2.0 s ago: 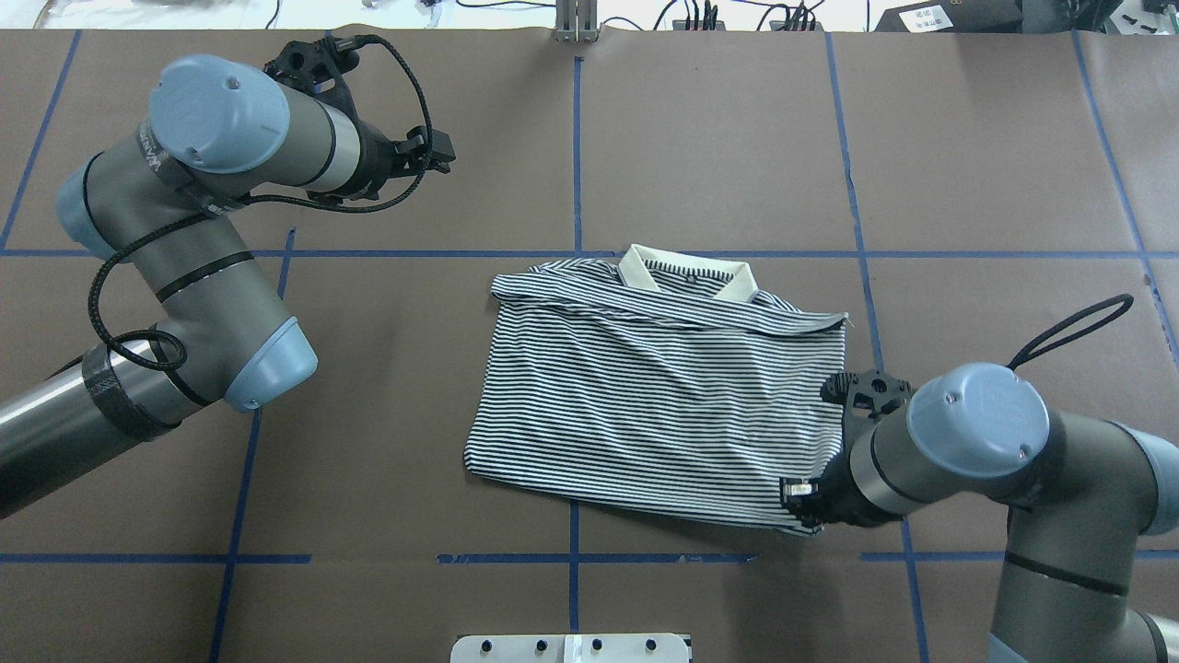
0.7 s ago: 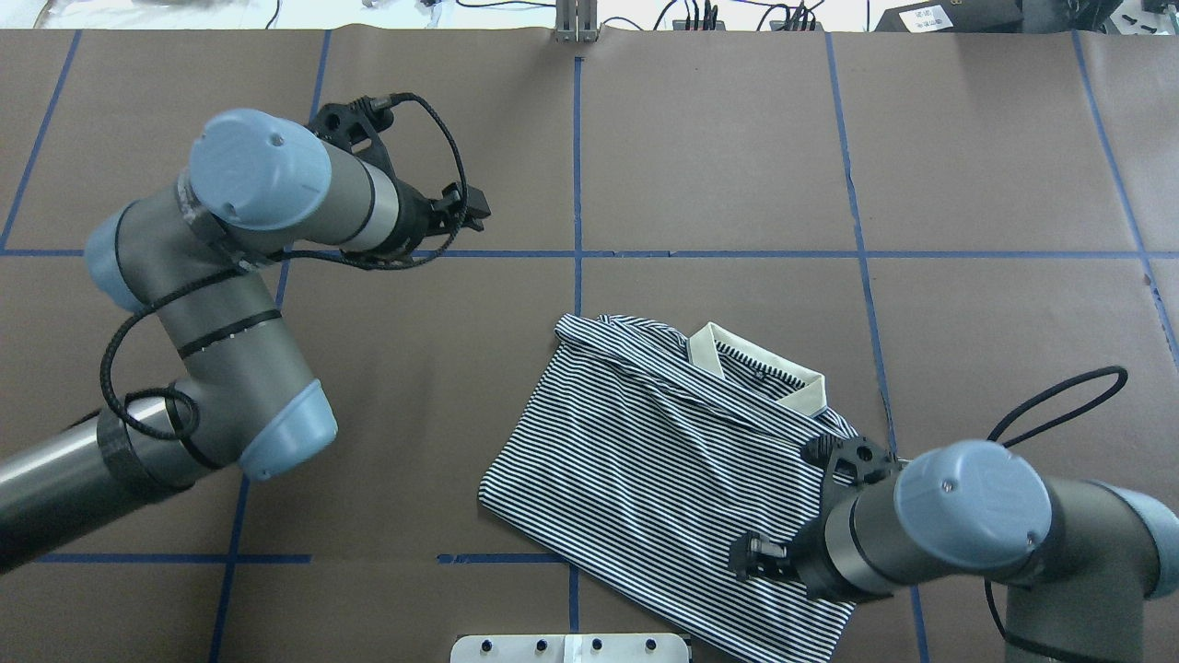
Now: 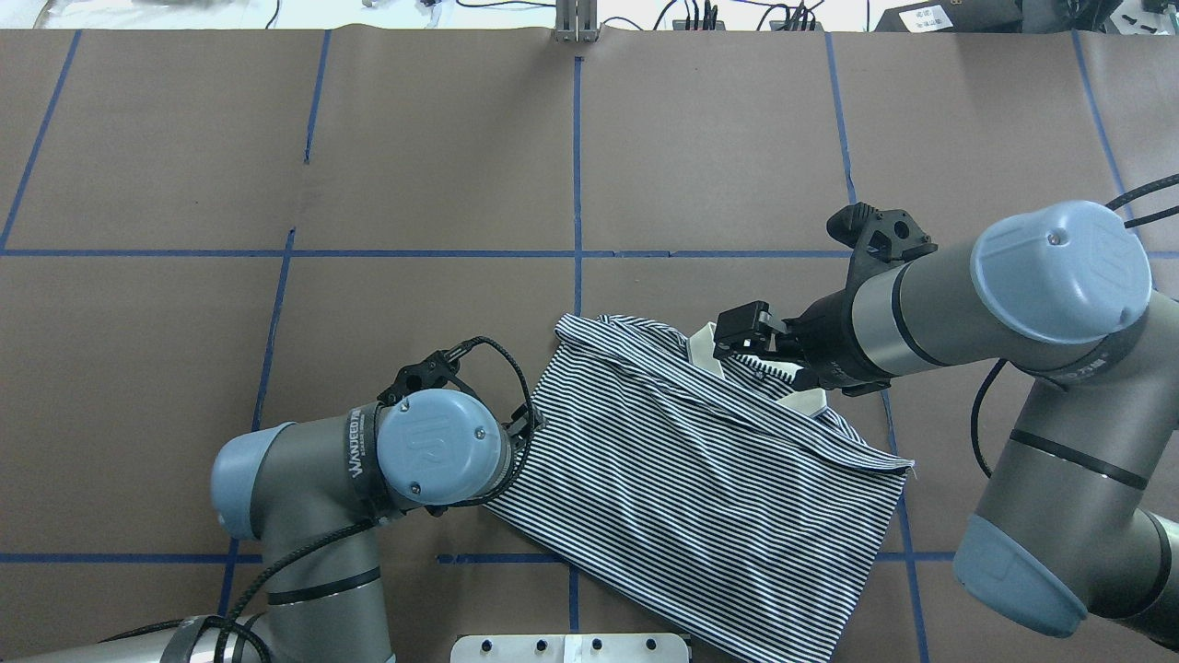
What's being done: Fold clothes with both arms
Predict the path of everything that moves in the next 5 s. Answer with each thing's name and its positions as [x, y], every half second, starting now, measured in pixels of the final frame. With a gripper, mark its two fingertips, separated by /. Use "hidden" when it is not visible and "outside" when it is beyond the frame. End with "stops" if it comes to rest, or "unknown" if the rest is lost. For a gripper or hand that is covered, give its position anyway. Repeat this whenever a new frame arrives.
striped polo shirt: [696, 481] [696, 481] [696, 481] [696, 481] [698, 475] [667, 451] [604, 409] [551, 339] [529, 311] stops
robot's left gripper: [463, 480]/[522, 433] [468, 504]/[525, 457] [469, 508]/[522, 465] [488, 499]/[511, 481] [501, 482]/[503, 481] [472, 403]/[474, 402] [437, 296]/[439, 295] [450, 183]/[452, 182] [443, 134]/[447, 133] [378, 89]/[435, 82] [356, 108]/[421, 104]
robot's right gripper: [719, 352]/[792, 381] [716, 344]/[789, 373] [717, 342]/[789, 372] [718, 339]/[791, 369] [723, 331]/[795, 362] [724, 328]/[797, 360] [730, 319]/[802, 352] [731, 317]/[803, 350] [731, 319]/[802, 350] [718, 313]/[789, 340] [691, 316]/[765, 321]

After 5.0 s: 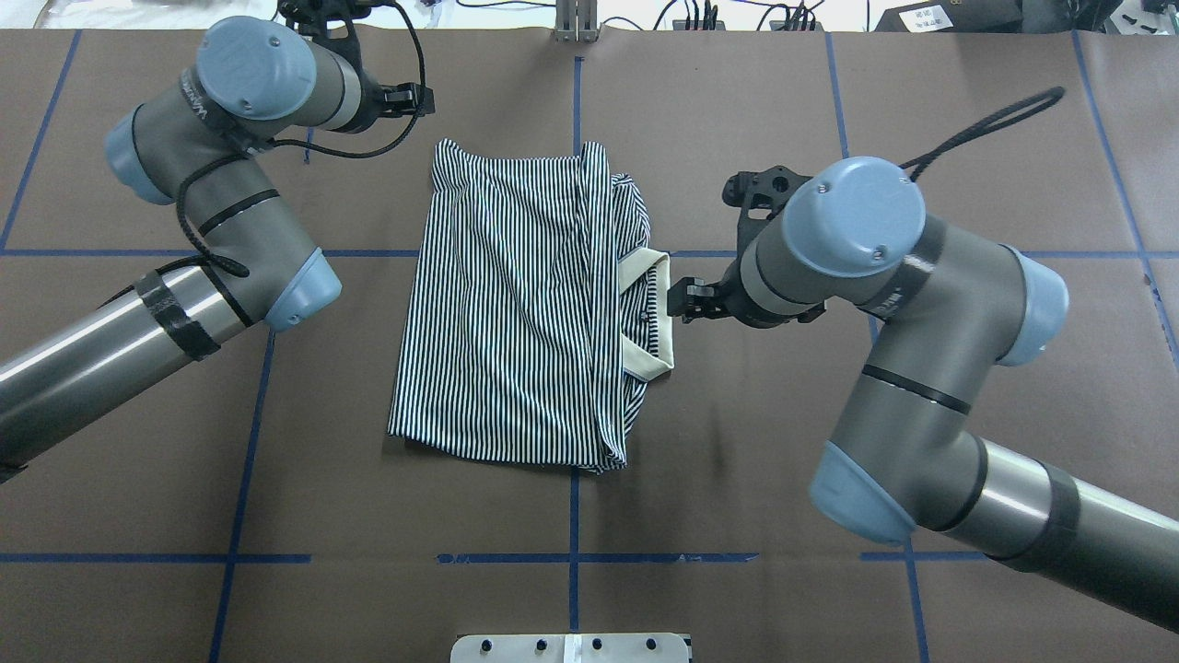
robot's left gripper: [355, 111]/[421, 107] [351, 135]/[419, 130] [350, 143]/[418, 139] stops
robot's right gripper: [687, 316]/[761, 320] [621, 332]/[693, 326] [594, 408]/[665, 397] [585, 430]/[653, 417] [591, 431]/[658, 417] [603, 432]/[670, 419] [621, 421]/[688, 409] [691, 437]/[763, 423] [645, 416]/[719, 397] [603, 409]/[672, 389] [607, 414]/[674, 395]

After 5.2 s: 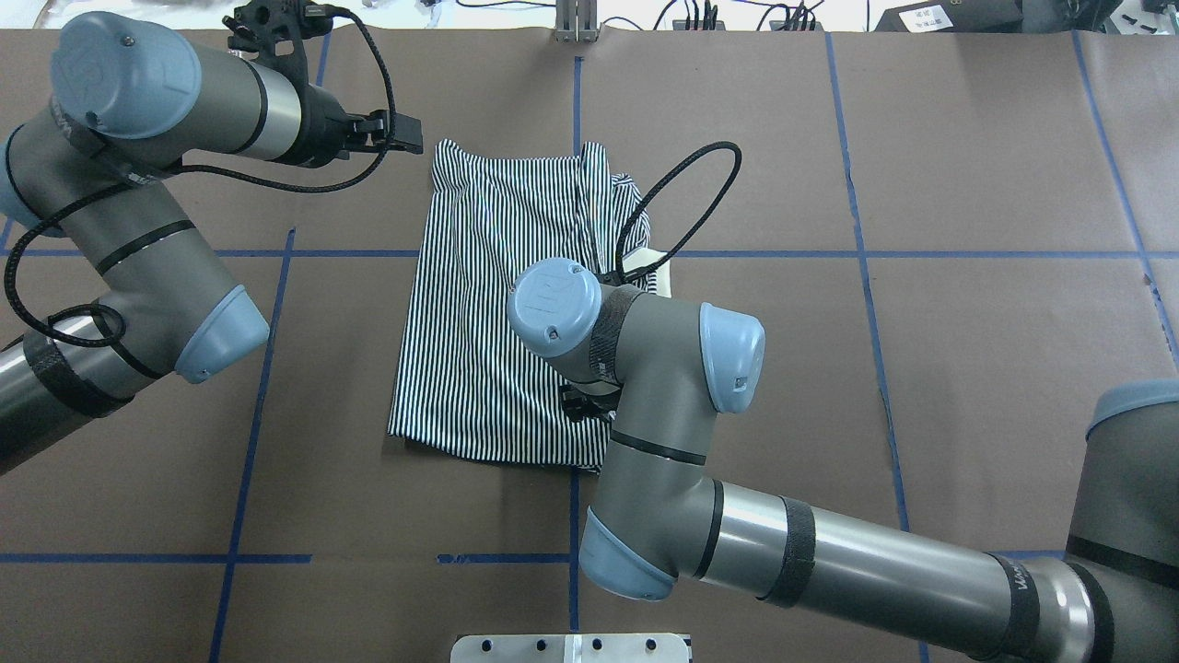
robot's right gripper: [610, 416]/[676, 396] [620, 419]/[685, 400] [667, 427]/[733, 409] [667, 423]/[736, 405] [611, 401]/[679, 384] [611, 406]/[652, 396] [594, 402]/[626, 393] [598, 400]/[614, 395] [608, 401]/[619, 398] [618, 400]/[619, 400] [645, 402]/[645, 402]

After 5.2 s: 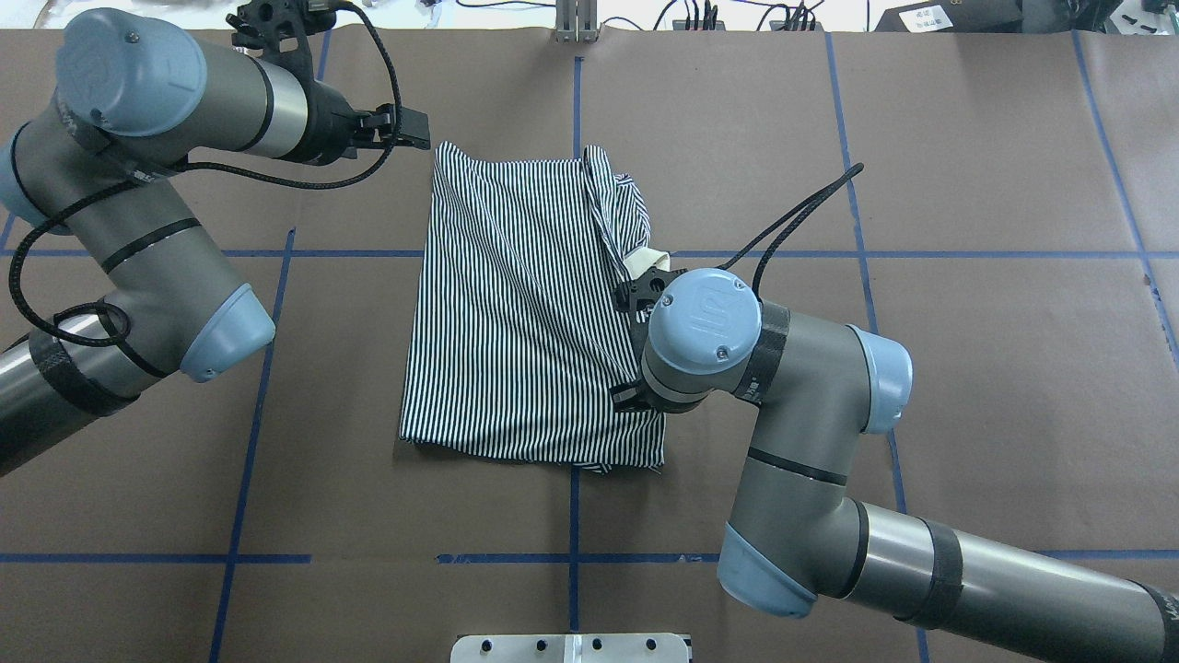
robot's left gripper: [359, 149]/[426, 141] [359, 150]/[427, 141] [357, 146]/[424, 138] [332, 132]/[399, 121] [325, 125]/[391, 116] [325, 125]/[392, 116] [329, 127]/[395, 117] [372, 220]/[435, 191] [417, 376]/[477, 337] [404, 444]/[462, 403] [387, 453]/[446, 412]
robot's right gripper: [657, 403]/[658, 402] [652, 385]/[695, 375] [616, 291]/[682, 277] [594, 255]/[656, 243] [606, 254]/[667, 240] [705, 209]/[766, 191] [723, 175]/[786, 158] [691, 205]/[761, 205] [670, 254]/[744, 264] [663, 265]/[737, 275] [658, 272]/[732, 281]

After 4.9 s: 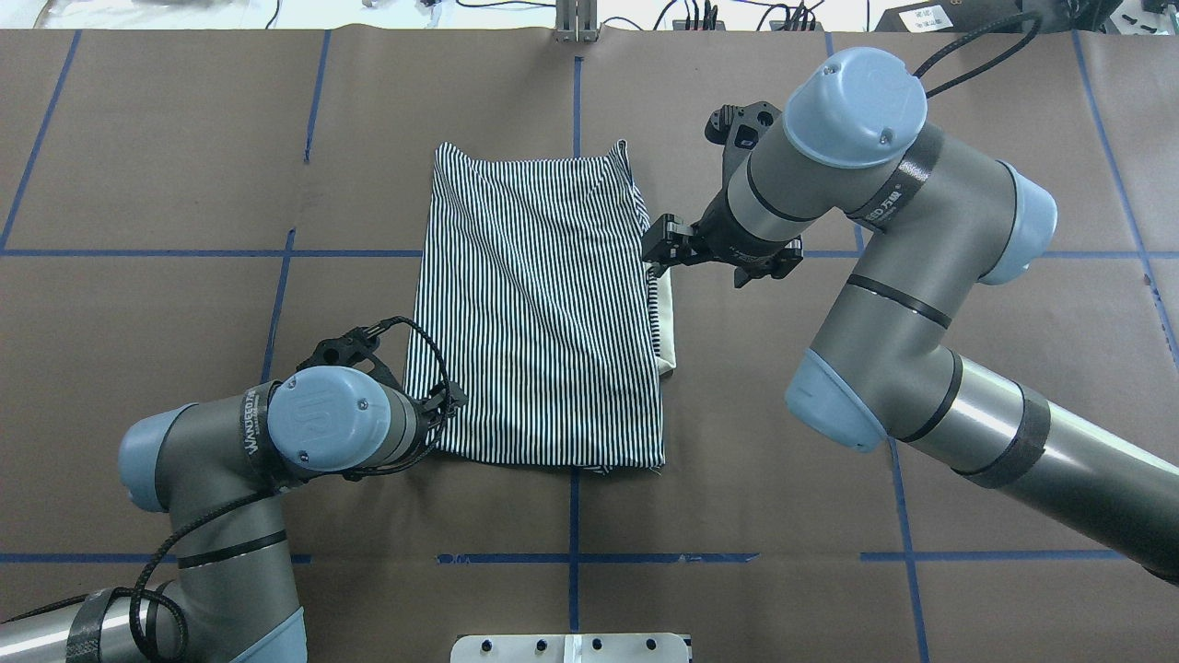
robot's left gripper: [390, 452]/[449, 411] [386, 455]/[441, 417] [403, 444]/[437, 421] [422, 432]/[424, 430] [427, 429]/[429, 428] [435, 429]/[437, 428] [441, 427]/[443, 426] stops
robot's right gripper: [659, 271]/[733, 280] [657, 276]/[730, 285] [657, 278]/[731, 287] [658, 278]/[731, 286] [656, 280]/[730, 294] [626, 343]/[695, 373] [612, 395]/[669, 442] [581, 397]/[632, 446] [590, 404]/[639, 453] stops

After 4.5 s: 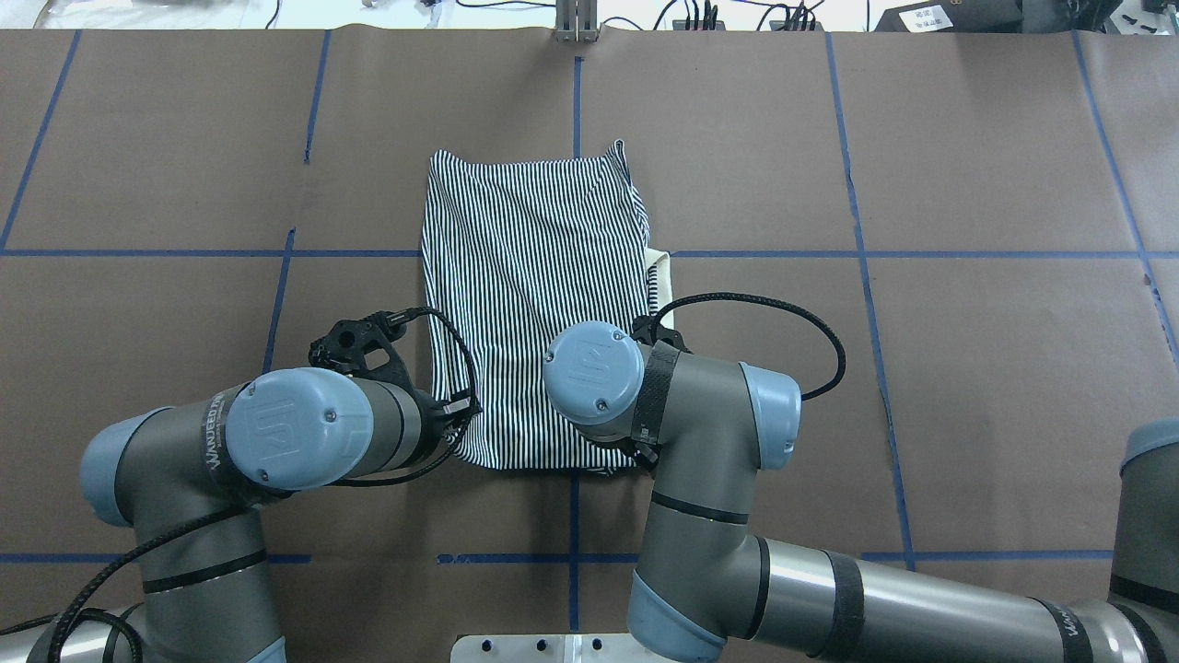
robot's right gripper: [592, 406]/[641, 455] [596, 408]/[644, 456] [601, 412]/[649, 460] [603, 414]/[648, 459] [607, 419]/[646, 457] [603, 415]/[633, 445] [610, 424]/[614, 428] [597, 410]/[622, 439] [586, 398]/[621, 457] [585, 408]/[618, 468] [591, 414]/[624, 473]

